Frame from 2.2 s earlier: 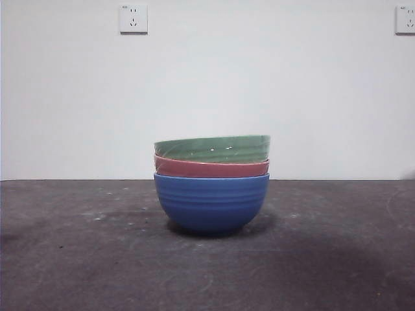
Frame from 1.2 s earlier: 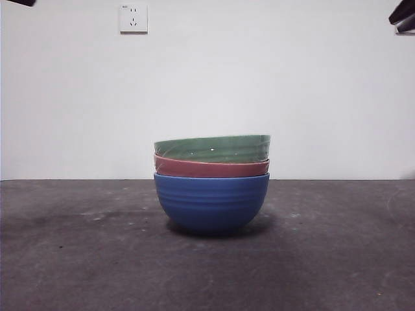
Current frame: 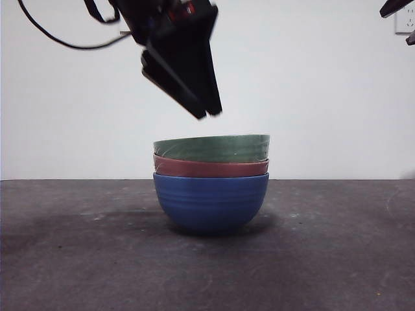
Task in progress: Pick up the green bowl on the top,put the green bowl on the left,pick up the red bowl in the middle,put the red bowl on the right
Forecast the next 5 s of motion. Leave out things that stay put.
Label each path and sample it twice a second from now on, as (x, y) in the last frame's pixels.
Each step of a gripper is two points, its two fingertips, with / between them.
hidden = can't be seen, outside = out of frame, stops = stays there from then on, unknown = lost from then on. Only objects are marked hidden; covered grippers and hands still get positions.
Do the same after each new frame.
green bowl: (213, 165) (213, 165) (206, 163) (198, 120) (113, 68) (59, 145) (59, 209) (61, 220) stops
left gripper: (202, 117)/(218, 113) (209, 148)/(225, 150) (216, 145)/(222, 147) (212, 97)/(216, 98) (131, 27)/(136, 29) (83, 107)/(89, 109) (83, 156)/(104, 154) (82, 141)/(121, 134) outside outside outside
right gripper: (381, 15)/(407, 42) (381, 15)/(407, 42) (381, 16)/(407, 42) (382, 16)/(407, 42) (383, 17)/(408, 44) (383, 21)/(409, 46) (357, 22)/(382, 49) (297, 30)/(320, 56) (182, 84)/(209, 97) (156, 149)/(179, 152) (158, 171)/(177, 169)

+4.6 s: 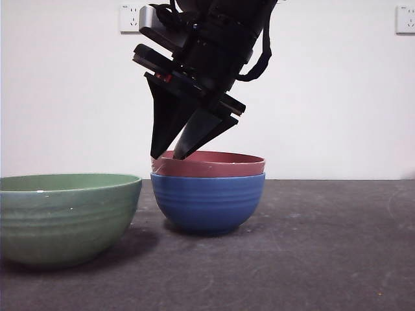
red bowl: (207, 181) (207, 181) (207, 181) (211, 176) (237, 141) (318, 118) (323, 185) (302, 224) stops
right gripper: (154, 157)/(176, 159) (159, 174)/(177, 171) (163, 169)/(174, 167) (172, 153)/(177, 153) (200, 110)/(205, 110) (273, 84)/(279, 83) (266, 156)/(274, 154) (257, 76)/(279, 78) outside outside outside

